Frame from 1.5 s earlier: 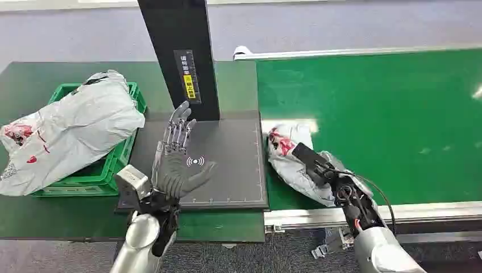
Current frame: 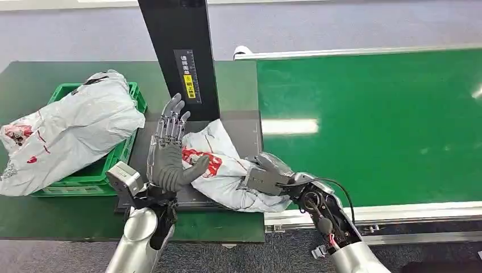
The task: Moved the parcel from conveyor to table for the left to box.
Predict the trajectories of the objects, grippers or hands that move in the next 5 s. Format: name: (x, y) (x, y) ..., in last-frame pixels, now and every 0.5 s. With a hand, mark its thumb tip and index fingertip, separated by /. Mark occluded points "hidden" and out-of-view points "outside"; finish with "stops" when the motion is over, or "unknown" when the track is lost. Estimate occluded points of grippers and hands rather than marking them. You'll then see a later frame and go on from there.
white plastic parcel with red print and QR codes: (230, 170) (238, 168) (249, 189) (252, 190) (248, 192) (248, 197) (238, 187) (212, 158) (144, 110) (114, 84) (113, 85)
left robot hand: (207, 158)/(179, 95) (206, 164)/(177, 104) (206, 164)/(178, 104) (234, 175)/(212, 119) (246, 194)/(251, 161) (245, 196)/(250, 174) (231, 186)/(232, 169) (197, 157)/(186, 140) (131, 118)/(109, 106) (112, 84)/(94, 75) (111, 76)/(87, 64)
right robot hand: (242, 182)/(248, 160) (251, 169)/(252, 121) (261, 158)/(276, 102) (266, 156)/(284, 100) (264, 155)/(284, 99) (264, 155)/(283, 100) (264, 154)/(284, 100) (264, 154)/(285, 98) (263, 156)/(281, 102) (257, 157)/(274, 103) (256, 159)/(270, 105)

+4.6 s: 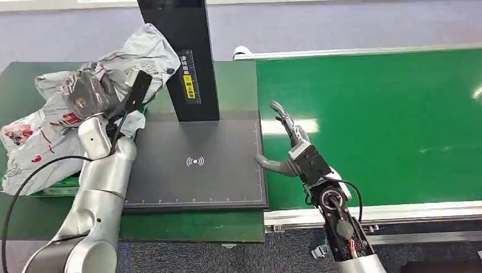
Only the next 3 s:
white plastic parcel with red print and QR codes: (110, 81) (114, 86) (117, 90) (120, 95) (117, 100) (98, 106) (99, 103)
large white plastic parcel with red print: (71, 133) (70, 135) (69, 136) (68, 137) (67, 137) (53, 143) (51, 146)
left robot hand: (111, 77)/(94, 69) (111, 76)/(85, 63) (111, 75)/(75, 58) (115, 76)/(73, 55) (136, 84)/(99, 62) (128, 94)/(106, 59) (114, 80)/(91, 32)
right robot hand: (256, 157)/(272, 103) (256, 159)/(270, 105) (255, 162)/(268, 108) (254, 164)/(266, 110) (252, 164)/(264, 112) (248, 167)/(254, 114) (250, 168)/(258, 115)

